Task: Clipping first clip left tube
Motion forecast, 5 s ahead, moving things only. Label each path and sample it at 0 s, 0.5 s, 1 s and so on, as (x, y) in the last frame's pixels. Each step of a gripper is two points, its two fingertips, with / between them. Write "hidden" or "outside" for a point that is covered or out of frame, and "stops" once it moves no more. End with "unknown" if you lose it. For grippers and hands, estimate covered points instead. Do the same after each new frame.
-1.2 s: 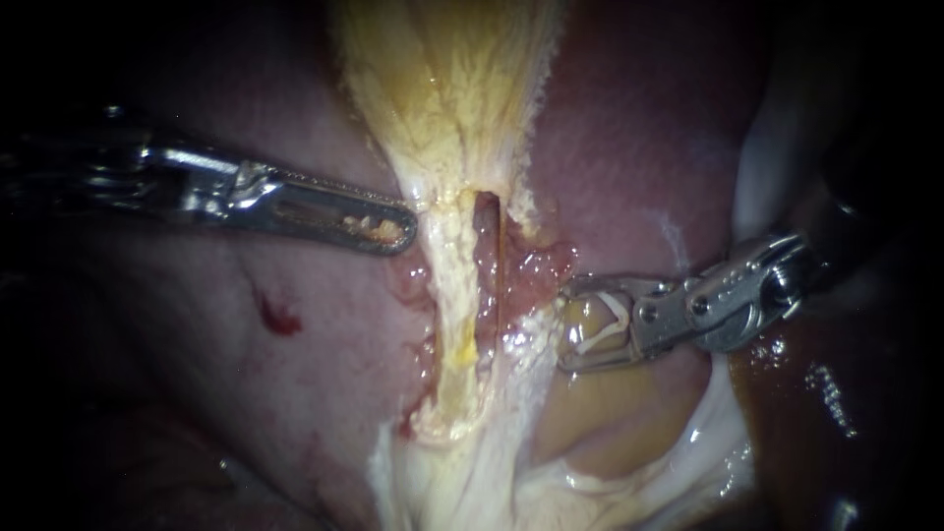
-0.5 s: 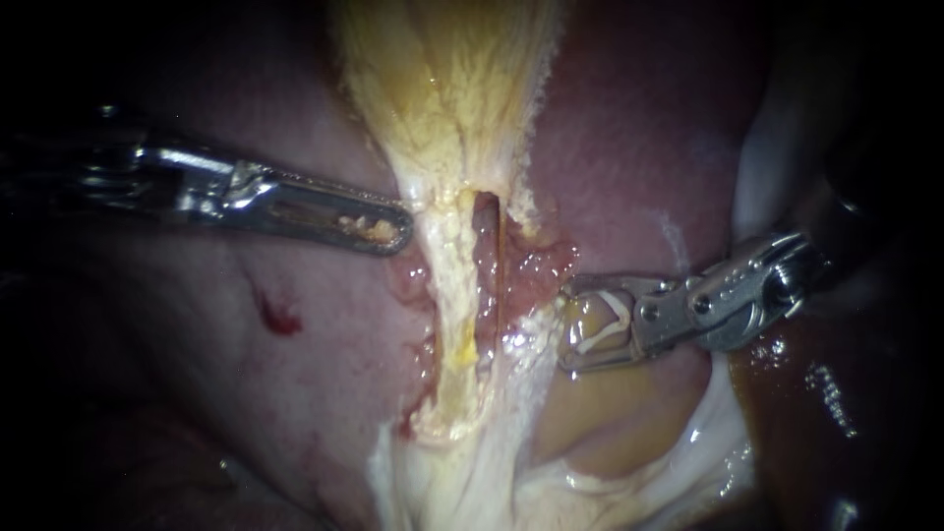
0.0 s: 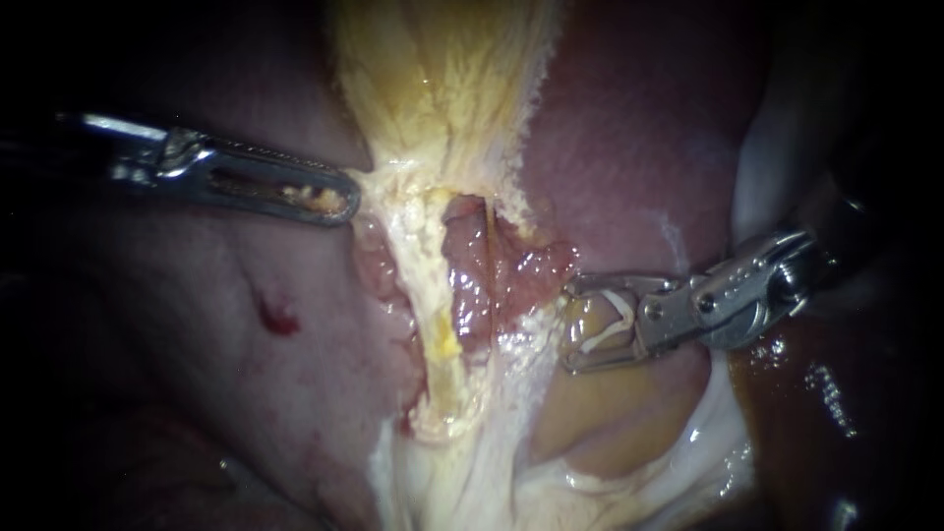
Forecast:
white surgical clip: (609, 322) (611, 322) (625, 307) (588, 324) (562, 327) (531, 340) (509, 352) (497, 348) (489, 341) (468, 352) (436, 374)
thick pale tube (cystic duct): (434, 308) (422, 304) (420, 304) (420, 304) (420, 304) (420, 304) (420, 304) (420, 304) (420, 304) (417, 304) (408, 306)
left gripper: (360, 201)/(357, 193) (345, 190)/(342, 183) (341, 189)/(339, 181) (341, 189)/(339, 181) (344, 189)/(341, 181) stops
right gripper: (568, 283)/(568, 366) (568, 283)/(569, 364) (580, 270)/(583, 353) (533, 286)/(535, 378) (506, 292)/(507, 383) (478, 306)/(478, 397) (458, 322)/(457, 407) (447, 320)/(448, 399) (442, 314)/(442, 391) (423, 323)/(418, 406) (385, 345)/(384, 428)

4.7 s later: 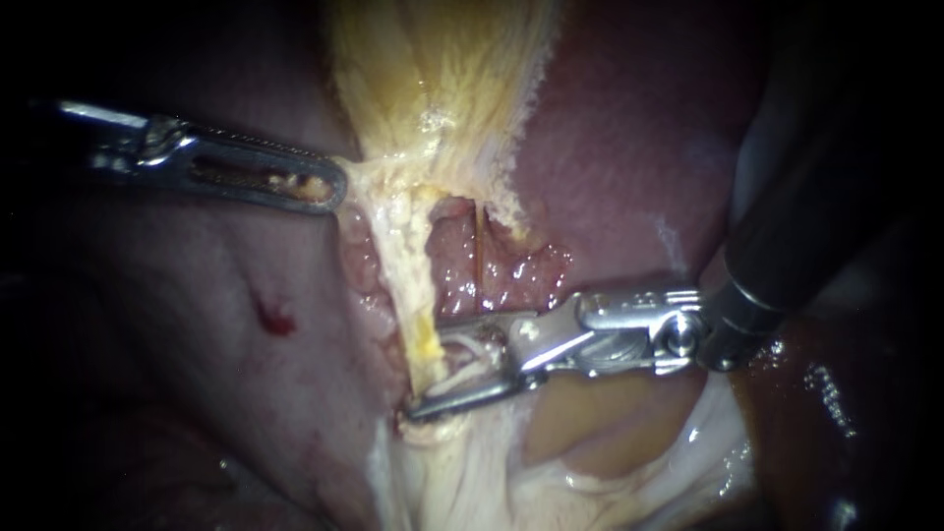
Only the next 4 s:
white surgical clip: (456, 360) (423, 383) (411, 382) (414, 416) (414, 437) (410, 434) (403, 429) (400, 423) (404, 417)
thick pale tube (cystic duct): (415, 304) (404, 307) (403, 307) (398, 323) (394, 334) (394, 335) (398, 333) (401, 329) (404, 326)
right gripper: (411, 329)/(404, 416) (367, 355)/(370, 437) (352, 354)/(356, 432) (351, 388)/(361, 472) (348, 409)/(362, 496) (344, 413)/(356, 487) (339, 422)/(347, 460) (339, 424)/(343, 437) (345, 417)/(350, 432)

